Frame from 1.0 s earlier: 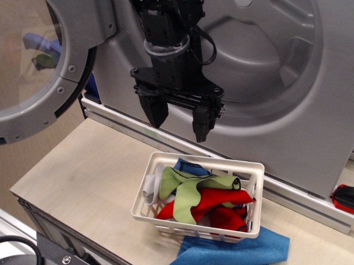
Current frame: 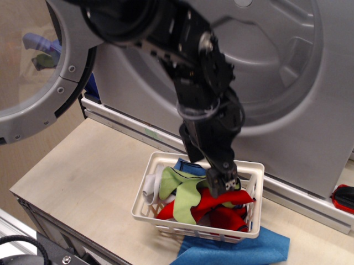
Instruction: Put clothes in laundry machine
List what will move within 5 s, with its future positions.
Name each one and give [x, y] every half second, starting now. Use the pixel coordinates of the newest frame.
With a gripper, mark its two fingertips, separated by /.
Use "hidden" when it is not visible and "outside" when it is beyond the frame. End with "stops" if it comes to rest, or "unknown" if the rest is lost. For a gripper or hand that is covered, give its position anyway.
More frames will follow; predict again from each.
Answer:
green cloth: [194, 190] [193, 191] [190, 190] [187, 187] [186, 183] [185, 171] [185, 127] [193, 71] [202, 45] [211, 50] [210, 54]
red cloth: [206, 203] [206, 202] [202, 199] [198, 195] [196, 193] [195, 182] [198, 138] [207, 77] [215, 52] [224, 57] [222, 60]
white cloth: [174, 199] [174, 199] [175, 200] [177, 201] [178, 201] [182, 196] [195, 169] [212, 128] [218, 104] [219, 100] [216, 98]
blue cloth with dark trim: [198, 174] [199, 175] [200, 178] [202, 178] [204, 175] [210, 166] [232, 132] [249, 72] [257, 46] [264, 52] [264, 54]
black robot gripper: [195, 162]/[216, 197] [202, 181]/[222, 214] [199, 190]/[218, 220] [197, 192]/[214, 214] [201, 190]/[215, 204] [205, 180]/[216, 186] [208, 135]/[221, 139] [215, 75]/[227, 79] [225, 49]/[238, 54] [232, 57]/[244, 65] [228, 60]/[240, 69]

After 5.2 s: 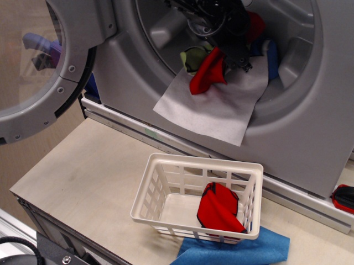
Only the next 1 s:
green cloth: [210, 56] [227, 65] [227, 65]
red cloth: [221, 61] [235, 73] [235, 73]
black robot gripper: [227, 62]/[239, 71] [201, 42]/[223, 67] [194, 47]/[218, 74]

